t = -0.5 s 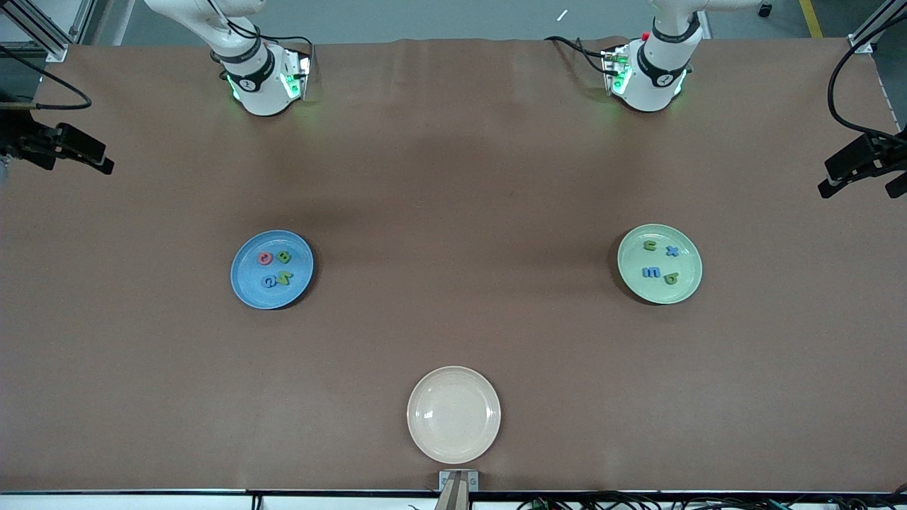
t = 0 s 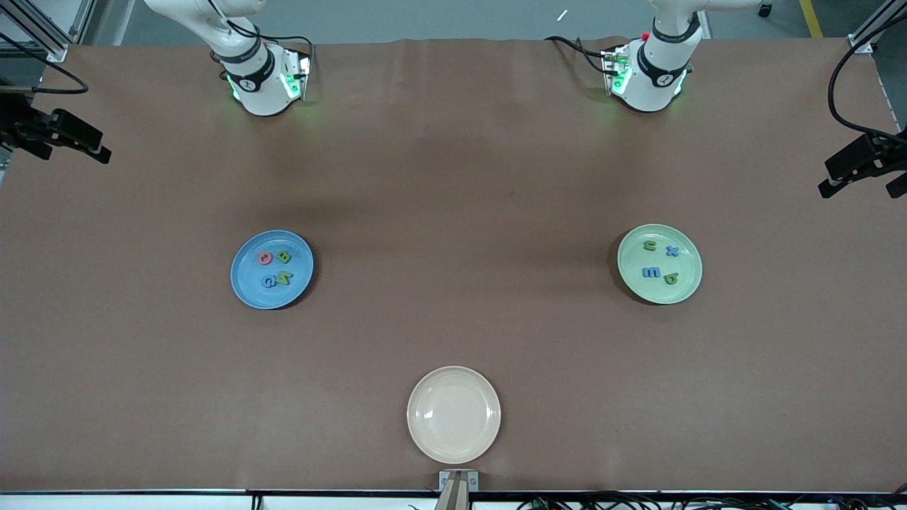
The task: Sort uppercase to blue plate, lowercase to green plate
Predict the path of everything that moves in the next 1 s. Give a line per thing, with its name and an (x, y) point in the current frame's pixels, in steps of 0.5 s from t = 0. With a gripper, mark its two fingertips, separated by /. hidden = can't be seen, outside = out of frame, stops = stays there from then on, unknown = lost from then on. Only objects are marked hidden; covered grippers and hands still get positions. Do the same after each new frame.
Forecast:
robot's right gripper: (54, 156)/(108, 159) (40, 164)/(96, 168) (42, 171)/(98, 173)

